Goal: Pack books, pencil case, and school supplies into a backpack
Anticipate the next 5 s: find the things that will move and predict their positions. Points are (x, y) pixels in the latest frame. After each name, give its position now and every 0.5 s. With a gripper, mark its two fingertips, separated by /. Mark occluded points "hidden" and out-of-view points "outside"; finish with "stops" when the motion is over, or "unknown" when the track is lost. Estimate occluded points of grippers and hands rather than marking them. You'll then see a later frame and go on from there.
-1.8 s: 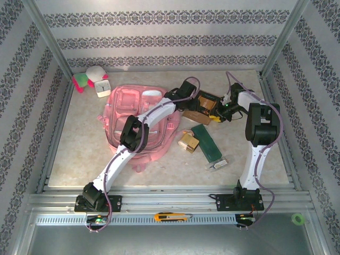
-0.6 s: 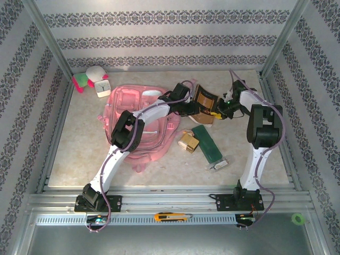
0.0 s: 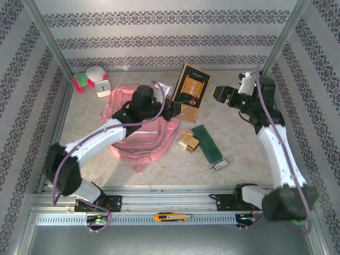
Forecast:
black and brown book: (190, 92) (189, 98) (183, 106) (173, 121) (162, 136) (170, 127) (185, 116) (198, 108) (197, 114) (204, 113) (204, 124)
robot's left gripper: (182, 105)/(184, 106) (178, 111)/(179, 113) (168, 103)/(173, 111) (146, 117)/(153, 139) (153, 135)/(154, 139) (150, 126)/(150, 128) (151, 120)/(152, 127) (135, 125)/(144, 141) (133, 128)/(140, 145) (141, 131)/(141, 131) (142, 116)/(142, 116)
robot's right gripper: (213, 90)/(222, 93) (195, 104)/(202, 97) (188, 110)/(188, 109) (178, 133)/(179, 131) (172, 140)/(172, 137) (189, 128)/(193, 114) (180, 126)/(180, 124) (205, 117)/(206, 117) (203, 120)/(205, 120) (209, 120)/(210, 120) (208, 130)/(210, 132)

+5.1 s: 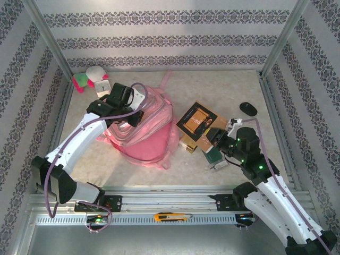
black and brown book: (202, 126) (185, 134) hidden hidden (146, 125) (146, 125) hidden hidden hidden hidden hidden
pink backpack: (141, 126) (142, 126) (143, 126) (143, 126) (143, 126) (143, 127) (142, 127) (142, 127) (142, 127) (145, 121) (155, 109)
robot's left gripper: (142, 115)/(142, 115) (142, 105)/(142, 105) (144, 106)/(144, 106) (144, 105)/(144, 105) (143, 104)/(143, 104) (143, 106)/(143, 106) (144, 119)/(147, 120) (120, 113)/(129, 112) (114, 120)/(123, 117) (113, 125)/(121, 121) (116, 132)/(123, 130)
robot's right gripper: (206, 131)/(207, 132) (189, 139)/(190, 140) (167, 132)/(168, 133) (147, 123)/(148, 125) (145, 126)/(148, 132) (155, 138)/(160, 145) (171, 128)/(181, 128) (151, 163)/(156, 146) (153, 163)/(150, 148) (157, 145)/(157, 145) (168, 111)/(168, 111)

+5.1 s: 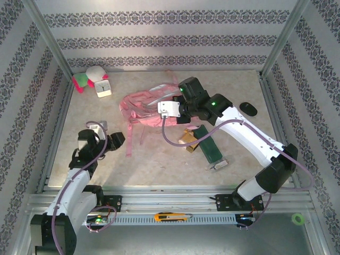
pink backpack: (157, 106) (158, 107) (158, 108) (155, 109) (148, 112) (145, 115) (145, 113) (152, 110) (153, 110) (153, 110) (150, 110)
robot's left gripper: (118, 135)/(124, 133) (129, 130)/(136, 132) (136, 123)/(136, 123) (139, 129)/(139, 129) (130, 137)/(130, 137) (136, 142)/(137, 142) (132, 141)/(139, 141) (130, 136)/(137, 138) (137, 135)/(140, 137) (141, 134)/(141, 134) (145, 135)/(145, 135)
robot's right gripper: (170, 111)/(170, 111) (171, 113)/(171, 113) (171, 114)/(171, 114) (168, 111)/(168, 111) (169, 117)/(169, 117) (165, 122)/(165, 122) (165, 122)/(165, 122) (172, 116)/(172, 116) (173, 118)/(173, 118) (172, 117)/(172, 117) (169, 119)/(169, 119)

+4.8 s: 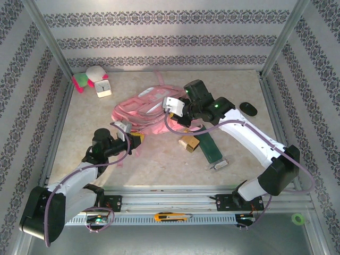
pink backpack: (152, 110) (148, 110) (145, 112) (142, 113) (142, 114) (142, 114) (142, 114) (143, 114) stops
robot's left gripper: (144, 136)/(144, 136) (143, 139)/(143, 139) (139, 148)/(139, 148) (140, 148)/(140, 148) (158, 153)/(158, 153) (144, 133)/(151, 140) (144, 134)/(148, 148) (148, 140)/(148, 140) (150, 140)/(150, 140) (152, 140)/(152, 140) (153, 139)/(153, 139)
robot's right gripper: (171, 115)/(171, 115) (160, 123)/(160, 123) (157, 126)/(165, 118) (169, 131)/(177, 133) (165, 128)/(170, 131) (165, 122)/(173, 124) (165, 137)/(173, 135) (169, 142)/(176, 139) (161, 151)/(168, 149) (151, 143)/(158, 141) (158, 139)/(161, 139)

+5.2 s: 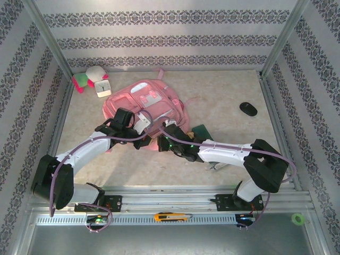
pink backpack: (146, 115) (143, 115) (143, 115) (142, 116) (141, 117) (140, 118) (136, 124) (137, 128) (135, 131) (133, 135) (135, 137)
robot's left gripper: (153, 139)/(153, 139) (150, 139)/(150, 139) (150, 139)/(150, 139) (147, 135)/(147, 135) (149, 140)/(153, 150) (155, 143)/(155, 143) (137, 147)/(138, 153) (153, 141)/(157, 154) (149, 151)/(149, 151) (147, 150)/(148, 157) (140, 143)/(143, 157)
robot's right gripper: (160, 139)/(160, 139) (172, 133)/(172, 133) (167, 135)/(173, 134) (176, 129)/(176, 129) (165, 144)/(165, 144) (166, 143)/(166, 143) (166, 144)/(166, 144) (161, 151)/(161, 151) (173, 137)/(173, 137) (175, 129)/(176, 129) (172, 129)/(177, 127)

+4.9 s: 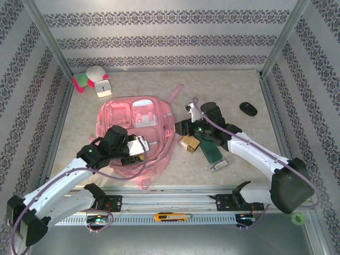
pink backpack: (135, 137) (136, 138) (137, 138) (137, 139) (137, 138) (138, 137) (139, 139) (137, 144) (136, 147) (136, 146) (138, 142)
robot's left gripper: (140, 142)/(144, 156) (143, 140)/(146, 155) (140, 139)/(140, 139) (138, 136)/(138, 136) (138, 133)/(138, 133) (139, 130)/(139, 130) (137, 134)/(137, 134) (134, 149)/(134, 149) (132, 150)/(132, 150) (133, 148)/(133, 148) (133, 141)/(133, 141)
robot's right gripper: (174, 126)/(180, 124) (171, 134)/(177, 130) (180, 128)/(188, 120) (174, 133)/(178, 122) (157, 155)/(158, 142) (149, 160)/(151, 150) (166, 148)/(169, 135) (169, 131)/(170, 119) (165, 139)/(164, 129) (163, 138)/(163, 134) (166, 132)/(166, 132)

